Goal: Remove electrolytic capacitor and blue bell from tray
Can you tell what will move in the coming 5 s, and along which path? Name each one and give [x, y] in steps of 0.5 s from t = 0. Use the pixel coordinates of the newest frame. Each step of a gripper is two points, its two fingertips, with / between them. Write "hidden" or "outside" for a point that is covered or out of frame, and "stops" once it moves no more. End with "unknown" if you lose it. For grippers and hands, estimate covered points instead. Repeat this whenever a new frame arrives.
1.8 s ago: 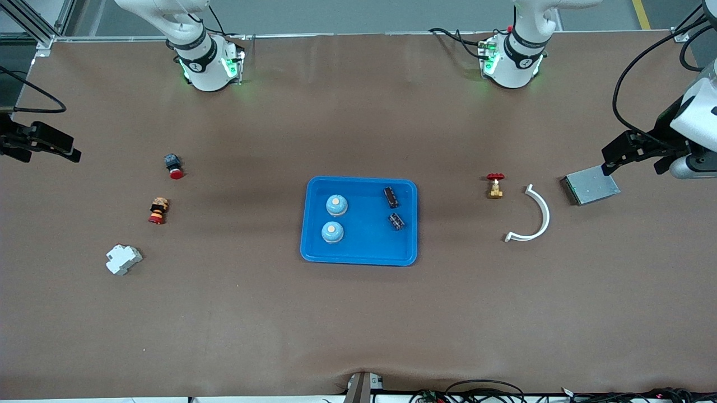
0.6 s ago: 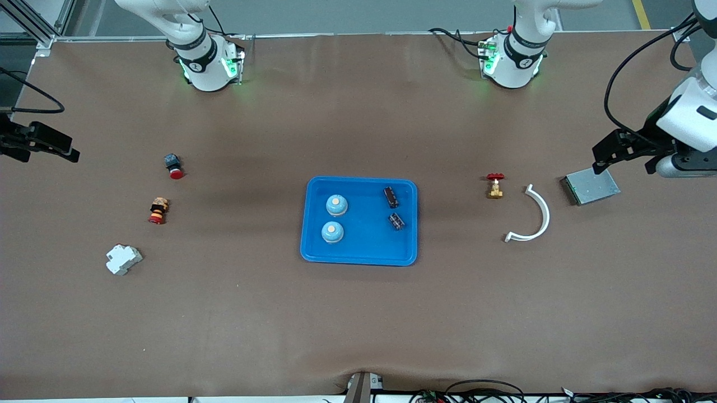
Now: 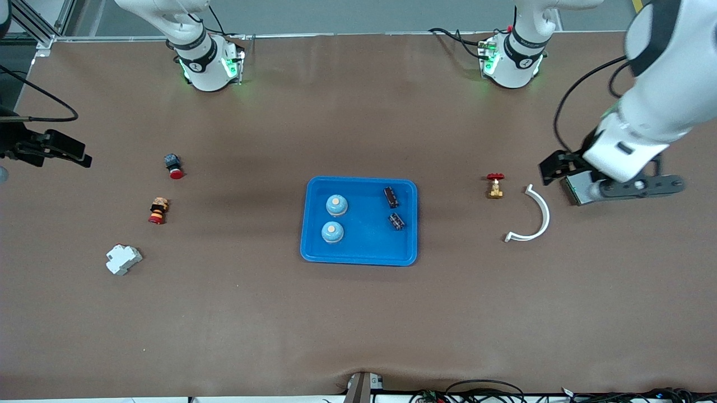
robot's left gripper: [547, 182]/[591, 179] [489, 184]/[529, 178] [453, 185]/[489, 173] [405, 194]/[434, 177] [391, 205]/[417, 186] [382, 215]/[405, 196] [386, 223]/[408, 205] [384, 231]/[407, 214] [383, 233]/[406, 216] stops
robot's right gripper: [45, 162]/[89, 163] [93, 171]/[133, 174] [160, 174]/[197, 180] [209, 179]/[242, 188] [272, 178]/[301, 188] [304, 186]/[331, 196] [316, 197]/[342, 208] [317, 202]/[342, 213] [320, 201]/[345, 211] [324, 201]/[349, 212] [329, 205]/[347, 212]

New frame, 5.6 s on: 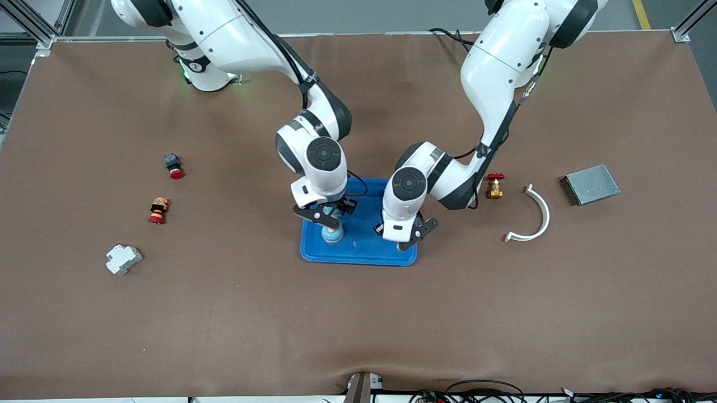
blue bell: [334, 207] [287, 211] [241, 214] [209, 217] [195, 218] [191, 220] [198, 219] stops
robot's left gripper: [387, 229]/[395, 223] [393, 229]/[401, 223] [423, 223]/[434, 218] [491, 223]/[504, 221] [543, 226]/[556, 225] [573, 237]/[585, 238] [570, 242]/[582, 243] [563, 242]/[575, 243] [559, 240]/[570, 241] stops
robot's right gripper: [323, 204]/[342, 211] [277, 212]/[298, 216] [225, 216]/[247, 215] [191, 219]/[212, 215] [181, 221]/[201, 217] [177, 223]/[197, 219] [186, 222]/[205, 218] [188, 222]/[207, 218] stops

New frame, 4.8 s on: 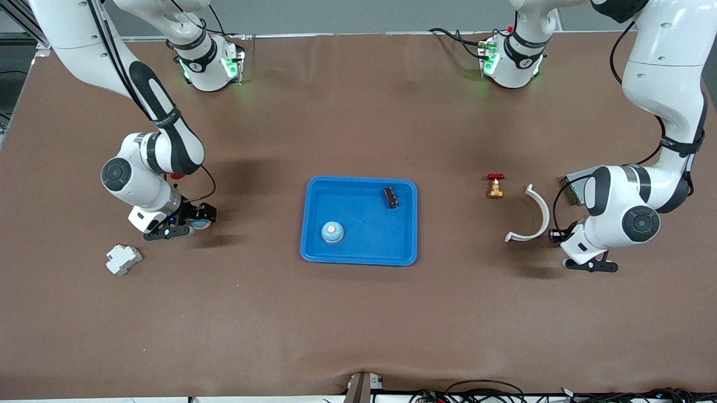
blue bell: [333, 232] [333, 232] [333, 232] [333, 232] [333, 232] [333, 232] [333, 232] [332, 233] [332, 234] [319, 238] [284, 243]
robot's left gripper: [555, 239]/[566, 239] [555, 238]/[566, 239] [550, 238]/[576, 240] [548, 234]/[582, 233] [509, 230]/[542, 220] [467, 223]/[495, 205] [430, 219]/[454, 197] [411, 221]/[432, 197] [390, 215]/[409, 191] [381, 222]/[397, 198] [379, 216]/[396, 193]
robot's right gripper: [185, 224]/[213, 219] [187, 227]/[217, 223] [242, 217]/[273, 219] [289, 218]/[319, 225] [304, 224]/[332, 234] [318, 224]/[345, 234] [321, 226]/[347, 236] [321, 228]/[345, 237] [324, 231]/[341, 238] [318, 230]/[336, 238] [267, 242]/[288, 246]

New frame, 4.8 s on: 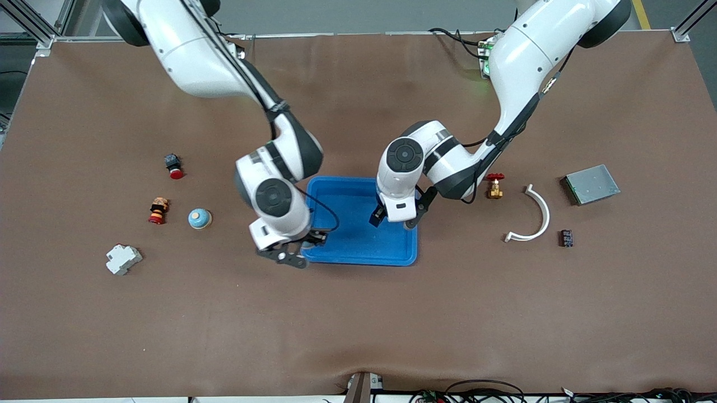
blue bell: [305, 242] [250, 246] [206, 251] [188, 255] stops
robot's left gripper: [378, 220]/[395, 196] [381, 214]/[398, 192] [382, 212]/[399, 190] [381, 212]/[399, 191] [378, 210]/[396, 189] [380, 207]/[393, 193] [385, 205]/[391, 198] [391, 215]/[397, 208] [421, 214]/[429, 207] [511, 225]/[522, 221] [551, 239]/[562, 237]
robot's right gripper: [294, 236]/[314, 242] [231, 245]/[252, 247] [193, 252]/[214, 250] [176, 258]/[196, 254] [173, 259]/[192, 254] [177, 259]/[196, 255] [177, 259]/[196, 255] [177, 260]/[196, 256] [178, 260]/[197, 256] [173, 260]/[200, 255] [170, 263]/[199, 257]

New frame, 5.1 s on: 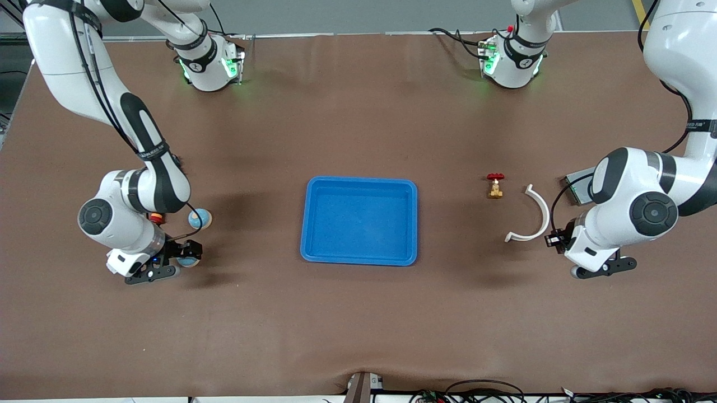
robot's left gripper: [553, 242]/[564, 239] [543, 231]/[553, 229] [526, 213]/[536, 212] [515, 212]/[525, 211] [514, 213]/[523, 212] [517, 213]/[526, 212] [516, 212]/[525, 212] [516, 214]/[525, 213] [514, 219]/[539, 217] [539, 237]/[570, 233] [581, 254]/[617, 251]
robot's right gripper: [169, 263]/[198, 257] [158, 259]/[189, 251] [140, 240]/[173, 234] [120, 221]/[157, 219] [109, 223]/[148, 222] [100, 217]/[139, 217] [87, 201]/[128, 201] [70, 186]/[113, 186] [54, 174]/[98, 175] stops

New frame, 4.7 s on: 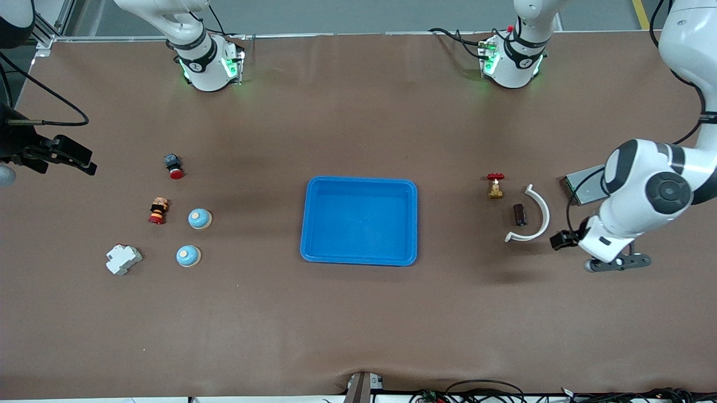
robot's left gripper: [558, 248]/[592, 243] [607, 253]/[645, 252] [642, 244]/[682, 243] [673, 234]/outside [663, 233]/[713, 233] [667, 221]/outside [647, 216]/[701, 214] [643, 206]/[698, 206] [642, 183]/[699, 186] [640, 183]/[696, 186] [619, 186]/[670, 189]
robot's right gripper: [49, 170]/[94, 171] [57, 167]/[102, 168] [58, 166]/[102, 167] [62, 165]/[105, 166] stops

